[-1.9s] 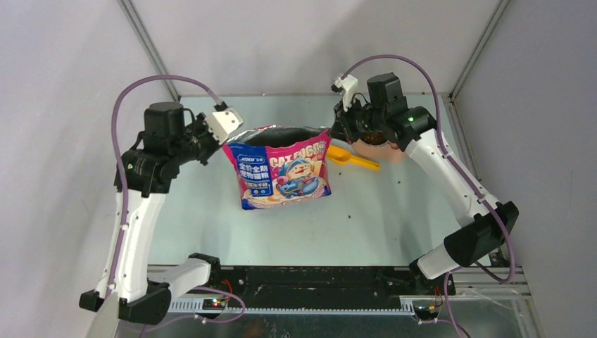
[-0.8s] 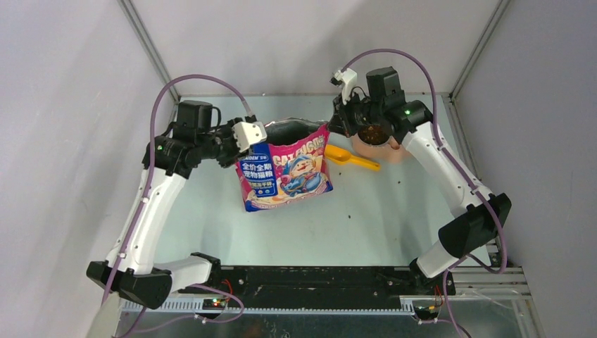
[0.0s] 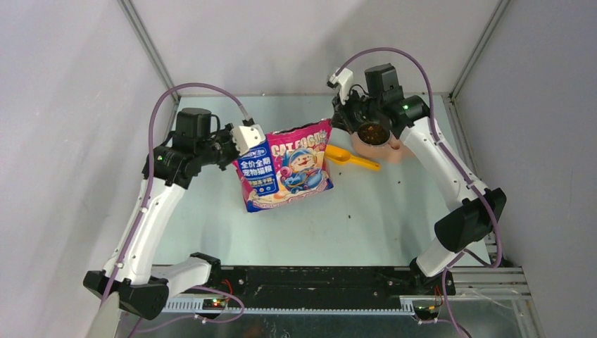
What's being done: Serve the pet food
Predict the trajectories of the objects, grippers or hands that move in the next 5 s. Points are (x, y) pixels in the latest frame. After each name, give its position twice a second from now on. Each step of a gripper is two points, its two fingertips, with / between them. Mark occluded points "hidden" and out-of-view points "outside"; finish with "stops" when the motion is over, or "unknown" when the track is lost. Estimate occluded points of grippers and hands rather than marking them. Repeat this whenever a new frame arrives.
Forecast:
robot's left gripper: (242, 149)/(242, 149) (243, 152)/(243, 152) (243, 154)/(243, 154) (243, 156)/(243, 156) (243, 158)/(243, 158) (242, 159)/(243, 163) (242, 159)/(242, 159) (256, 149)/(260, 159) (258, 155)/(258, 155) (264, 141)/(268, 150) (268, 146)/(268, 146)
robot's right gripper: (331, 123)/(331, 123) (307, 132)/(308, 116) (299, 150)/(297, 129) (299, 155)/(296, 125) (298, 155)/(296, 127) (299, 141)/(299, 135) (300, 138)/(300, 138) (301, 138)/(301, 138) (301, 137)/(301, 137) stops

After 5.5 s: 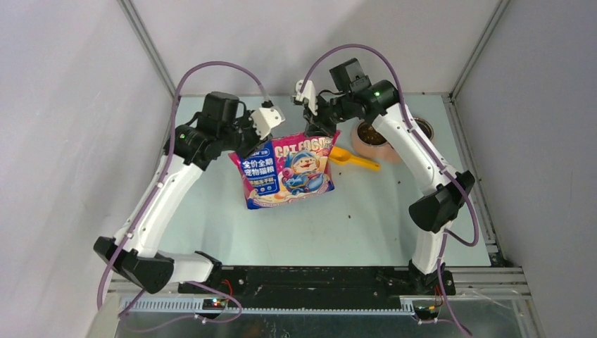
robot's left gripper: (257, 138)/(262, 146) (250, 139)/(255, 147) (248, 147)/(248, 147) (235, 147)/(236, 149) (226, 144)/(235, 155) (235, 155)/(235, 155) stops
robot's right gripper: (306, 134)/(306, 134) (306, 132)/(306, 132) (306, 131)/(306, 131) (307, 129)/(307, 129) (311, 119)/(311, 119) (286, 148)/(285, 118) (269, 151)/(270, 125) (268, 150)/(269, 131) (270, 145)/(270, 139) (271, 144)/(272, 140) (287, 152)/(287, 140)

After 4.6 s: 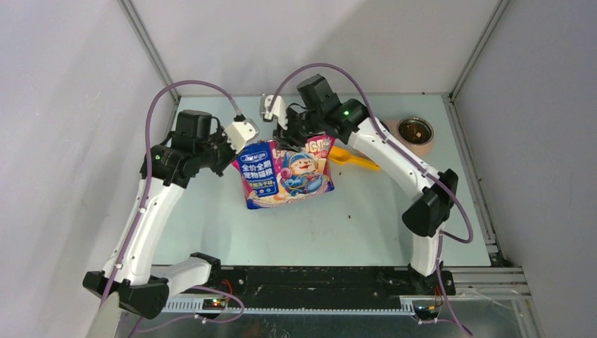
robot's left gripper: (232, 157)/(232, 157) (231, 157)/(231, 157) (230, 157)/(230, 157) (231, 156)/(231, 156) (231, 148)/(237, 160) (254, 142)/(259, 154) (257, 127)/(263, 139) (260, 135)/(265, 146) (261, 138)/(261, 138) (251, 140)/(252, 141) (241, 136)/(245, 142)
robot's right gripper: (277, 147)/(278, 135) (287, 150)/(287, 142) (288, 147)/(288, 147) (290, 145)/(290, 145) (297, 141)/(297, 141) stops

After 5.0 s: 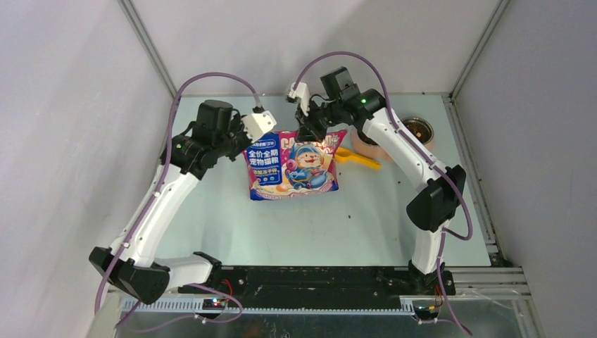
robot's left gripper: (240, 137)/(244, 142) (241, 140)/(243, 144) (264, 141)/(264, 141) (267, 135)/(271, 142) (276, 138)/(276, 138) (283, 137)/(283, 139) (278, 136)/(281, 140) (259, 140)/(262, 144) stops
robot's right gripper: (297, 139)/(297, 139) (297, 140)/(297, 140) (297, 140)/(297, 140) (299, 139)/(299, 139) (299, 139)/(299, 139) (300, 139)/(300, 139) (300, 138)/(300, 138) (300, 138)/(300, 138) (286, 131)/(288, 122) (273, 138)/(275, 123) (278, 143)/(280, 134)

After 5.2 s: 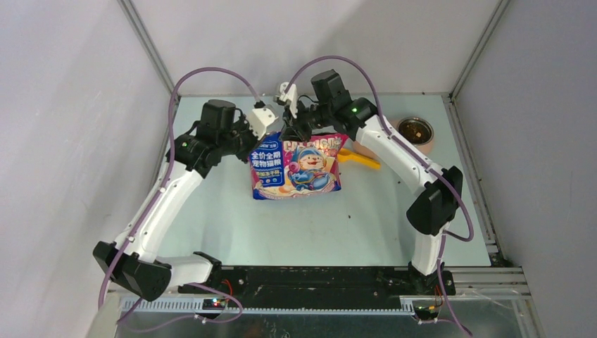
robot's right gripper: (280, 138)/(280, 136) (291, 136)/(292, 133) (305, 134)/(305, 134) (323, 141)/(326, 126) (335, 142)/(336, 135) (335, 138)/(335, 138) (333, 140)/(334, 131) (323, 143)/(325, 129) (323, 137)/(323, 137) (315, 142)/(315, 131) (313, 138)/(313, 138)

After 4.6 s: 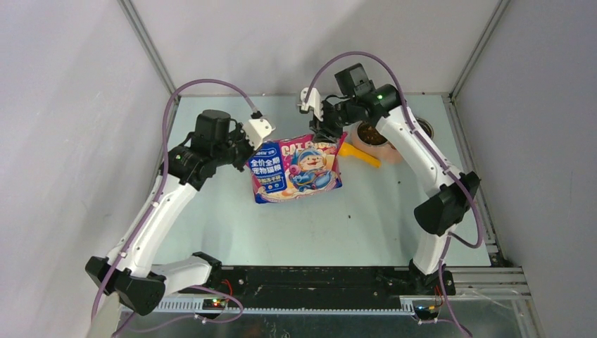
robot's left gripper: (255, 151)/(255, 151) (253, 148)/(256, 152) (254, 149)/(257, 154) (249, 149)/(255, 156) (248, 152)/(254, 159) (247, 153)/(254, 161) (248, 154)/(254, 162) (249, 157)/(255, 165) (250, 152)/(259, 165) (262, 150)/(262, 150) (258, 158)/(258, 158)
robot's right gripper: (313, 141)/(313, 131) (313, 138)/(313, 138) (305, 142)/(305, 133) (302, 140)/(303, 136) (296, 140)/(296, 140) (286, 149)/(287, 142) (283, 147)/(284, 141) (277, 146)/(277, 146) (276, 145)/(276, 142) (281, 147)/(282, 142) (279, 151)/(279, 140)

